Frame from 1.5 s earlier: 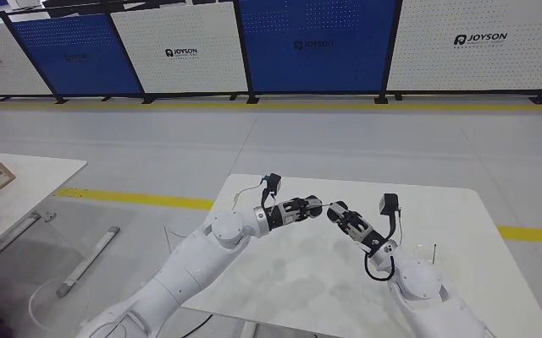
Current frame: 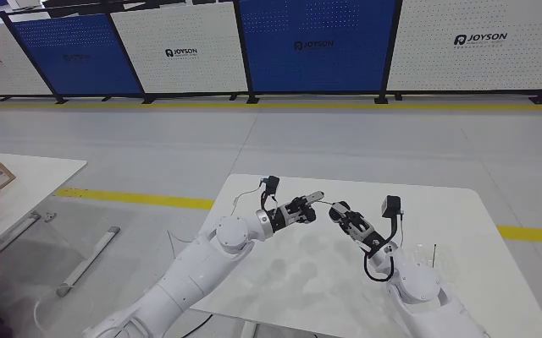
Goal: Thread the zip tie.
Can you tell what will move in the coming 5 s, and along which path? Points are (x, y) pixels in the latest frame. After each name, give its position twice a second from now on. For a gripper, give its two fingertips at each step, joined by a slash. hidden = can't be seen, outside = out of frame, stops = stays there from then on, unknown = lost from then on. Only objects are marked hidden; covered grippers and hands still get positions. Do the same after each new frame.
black zip tie: (326, 203) (326, 203) (326, 203) (326, 203) (321, 205) (314, 206) (313, 204) (308, 218) (306, 227) (305, 239) (305, 221)
robot's left gripper: (313, 211)/(324, 192) (323, 201)/(324, 198) (325, 203)/(327, 198) (327, 202)/(327, 202) (324, 201)/(324, 201) (319, 205)/(319, 205) (316, 203)/(316, 203) (311, 215)/(311, 215) (307, 229)/(307, 228) (308, 242)/(308, 242) (307, 215)/(306, 214)
robot's right gripper: (332, 203)/(332, 204) (332, 203)/(332, 204) (332, 203)/(332, 204) (332, 203)/(332, 204) (340, 198)/(337, 212) (362, 198)/(352, 221) stops

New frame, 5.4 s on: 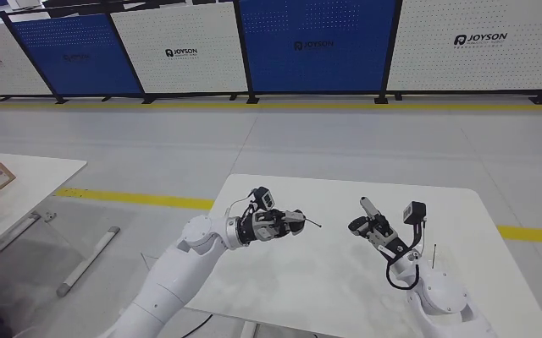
black zip tie: (304, 218) (307, 237) (310, 224) (308, 231) (309, 238) stops
robot's left gripper: (307, 217)/(307, 216) (309, 236)/(309, 236) (313, 220)/(313, 220) (313, 231)/(313, 231) (312, 240)/(312, 240) stops
robot's right gripper: (362, 198)/(352, 221) (362, 198)/(352, 221) (362, 198)/(352, 221) (362, 198)/(352, 221) (362, 198)/(352, 221) (378, 201)/(383, 224) (378, 209)/(392, 232) (411, 218)/(450, 231) (410, 220)/(450, 233) (422, 233)/(465, 239) (419, 237)/(463, 239)

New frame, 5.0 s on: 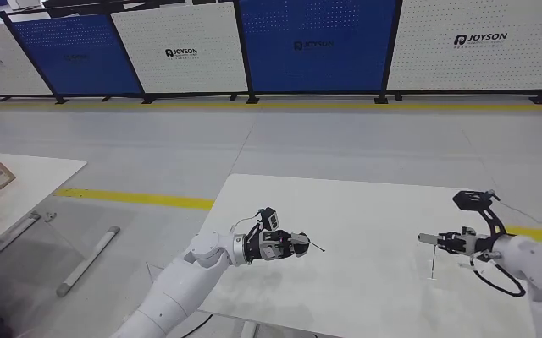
robot's right gripper: (419, 237)/(463, 239) (409, 245)/(450, 245) (406, 250)/(450, 252) (407, 247)/(449, 254) (412, 248)/(456, 258) (423, 253)/(452, 261) (426, 256)/(444, 262) (424, 258)/(440, 263) (423, 257)/(440, 263) (427, 258)/(436, 261) (431, 258)/(432, 258)

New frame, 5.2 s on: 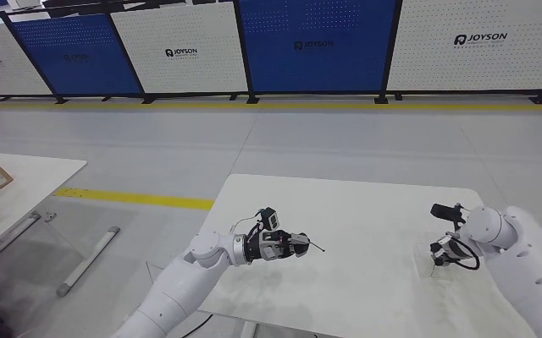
black zip tie: (309, 242) (309, 242) (309, 242) (309, 242) (309, 242) (309, 242) (309, 242) (309, 242) (309, 242) (309, 242) (318, 260)
black zip tie: (436, 261) (440, 256) (443, 251) (445, 247) (444, 242) (439, 243) (434, 243) (429, 244) (415, 236) (401, 227) (401, 227)
robot's left gripper: (312, 240)/(312, 240) (312, 240)/(312, 240) (312, 240)/(312, 240) (312, 240)/(312, 240) (312, 240)/(312, 240) (312, 240)/(312, 240) (312, 240)/(312, 240) (312, 240)/(312, 240) (312, 240)/(312, 240) (312, 240)/(312, 240) (326, 266)/(326, 266)
robot's right gripper: (432, 258)/(432, 258) (438, 259)/(438, 259) (436, 255)/(437, 256) (437, 246)/(438, 246) (441, 234)/(441, 235) (440, 237)/(440, 237) (436, 230)/(436, 231) (429, 234)/(429, 234) (406, 219)/(406, 219) stops

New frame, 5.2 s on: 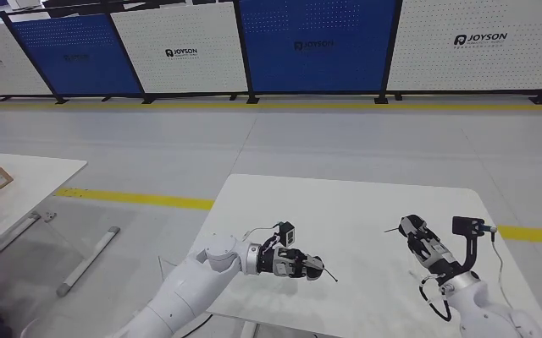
black zip tie: (323, 268) (329, 260) (329, 254) (328, 248) (328, 243) (329, 240) stops
black zip tie: (401, 227) (401, 227) (401, 227) (401, 227) (397, 231) (391, 238) (384, 244) (381, 248) (382, 252) (370, 254) (372, 253)
robot's left gripper: (326, 267)/(326, 266) (334, 263)/(334, 263) (334, 252)/(334, 252) (332, 243)/(332, 243) (333, 236)/(333, 236) stops
robot's right gripper: (402, 218)/(402, 218) (402, 218)/(402, 218) (402, 218)/(402, 218) (402, 218)/(402, 218) (403, 220)/(404, 220) (394, 230)/(394, 230) (383, 238)/(383, 238) (384, 239)/(384, 239) (385, 245)/(385, 245) (370, 246)/(371, 246) (376, 244)/(376, 244)

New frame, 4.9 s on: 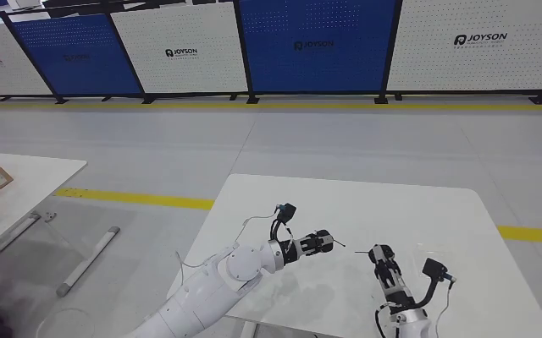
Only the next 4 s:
black zip tie: (373, 253) (372, 253) (367, 249) (363, 246) (363, 246) (362, 246) (362, 247) (354, 247) (355, 246)
robot's right gripper: (375, 244)/(375, 244) (374, 244)/(374, 244) (368, 240)/(368, 240) (364, 238)/(364, 238) (366, 238)/(367, 238) (364, 238)/(364, 238) (364, 239)/(364, 239) (355, 237)/(355, 237) (353, 238)/(353, 238)

